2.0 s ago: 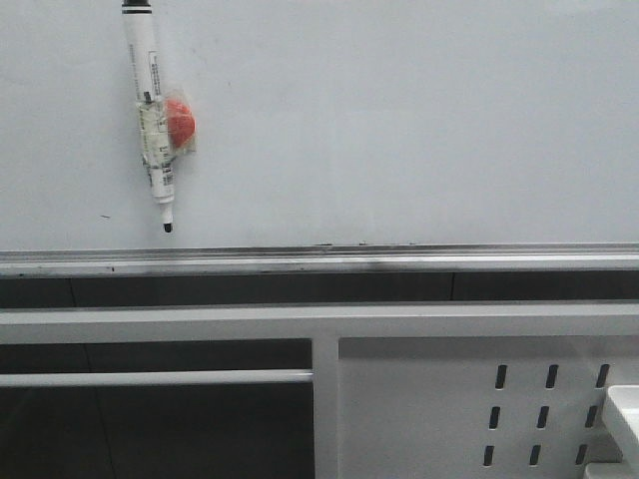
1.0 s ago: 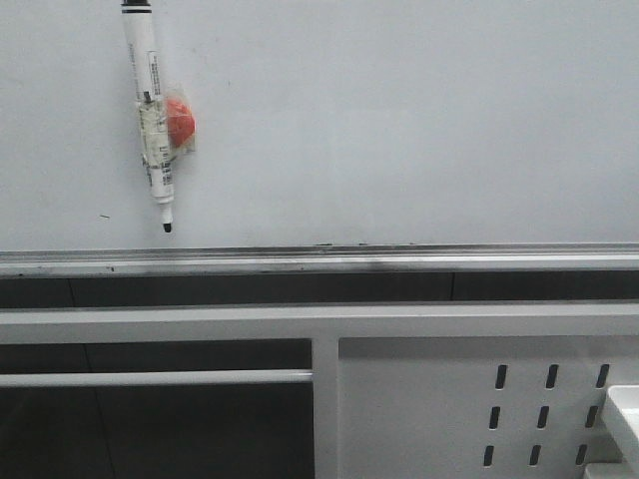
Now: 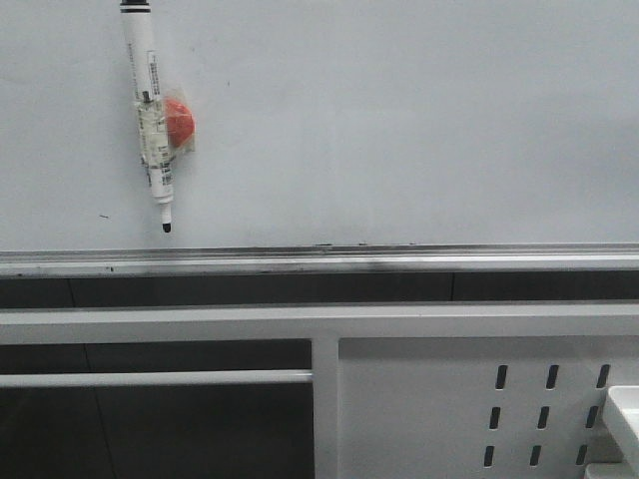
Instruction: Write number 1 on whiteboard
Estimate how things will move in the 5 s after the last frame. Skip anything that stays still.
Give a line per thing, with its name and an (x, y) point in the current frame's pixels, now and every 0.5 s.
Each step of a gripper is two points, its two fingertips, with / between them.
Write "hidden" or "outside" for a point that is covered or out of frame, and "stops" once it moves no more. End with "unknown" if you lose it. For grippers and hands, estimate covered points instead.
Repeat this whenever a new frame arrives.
white marker with red magnet: (155, 115) (155, 115) (155, 115) (155, 115) (155, 115) (155, 115) (169, 120) (229, 141) (290, 162) (296, 147) (302, 133)
robot's left gripper: outside outside outside (88, 178)/(133, 179) (135, 208)/(180, 207) (158, 196)/(198, 194) (179, 195)/(189, 195) (256, 259)/(264, 265) (225, 240)/(229, 254) (243, 195)/(247, 210) (248, 194)/(253, 208)
robot's right gripper: outside outside outside outside outside outside outside outside (580, 17)/(599, 3) (408, 32)/(442, 16) (401, 21)/(430, 8)

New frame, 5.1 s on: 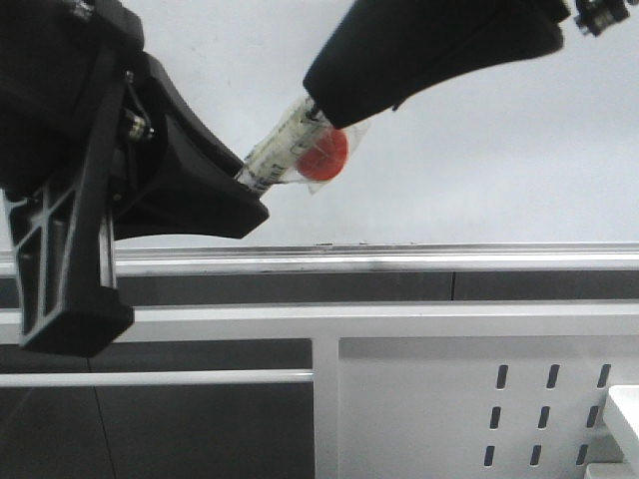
white marker with red magnet: (304, 130) (302, 122) (328, 89) (422, 45) (438, 2) (431, 0) (409, 70) (384, 133) (315, 107) (251, 94) (215, 95)
robot's left gripper: (248, 194)/(253, 208) (251, 192)/(256, 206) (220, 105)/(258, 152) (138, 56)/(144, 56) (12, 29)/(12, 29) outside outside (31, 18)/(31, 18) (141, 133)/(165, 180) (160, 158)/(182, 209) (170, 172)/(176, 185)
robot's right gripper: (403, 18)/(428, 7) (409, 4)/(419, 0) outside outside outside outside outside (460, 55)/(473, 52) outside outside outside

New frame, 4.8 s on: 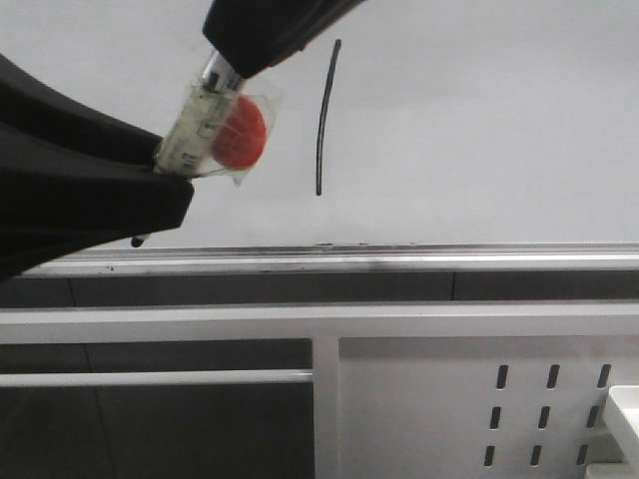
white marker with red magnet: (217, 98) (214, 92) (156, 62) (104, 83) (122, 121) (127, 136) (125, 133) stops
robot's left gripper: (165, 163)/(180, 195) (169, 171)/(175, 184) (129, 144)/(138, 150) (81, 134)/(92, 134) (125, 221)/(136, 221) (133, 191)/(145, 190) (139, 193)/(151, 191) (109, 194)/(151, 189) (31, 176)/(37, 176) (39, 214)/(39, 214) (122, 142)/(122, 142)

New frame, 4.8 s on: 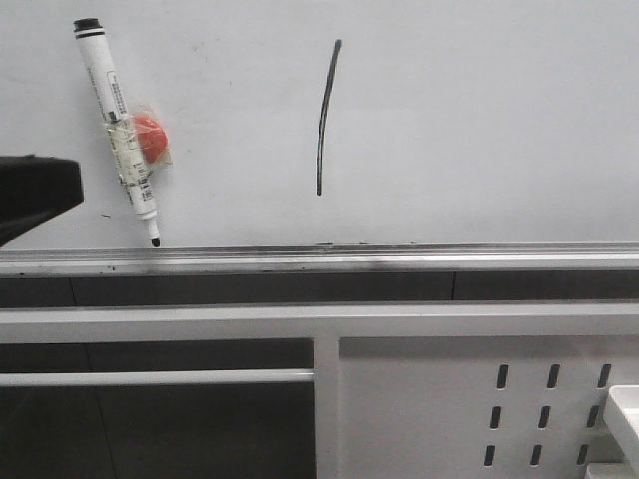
robot's left gripper: (65, 185)/(65, 185) outside outside stops

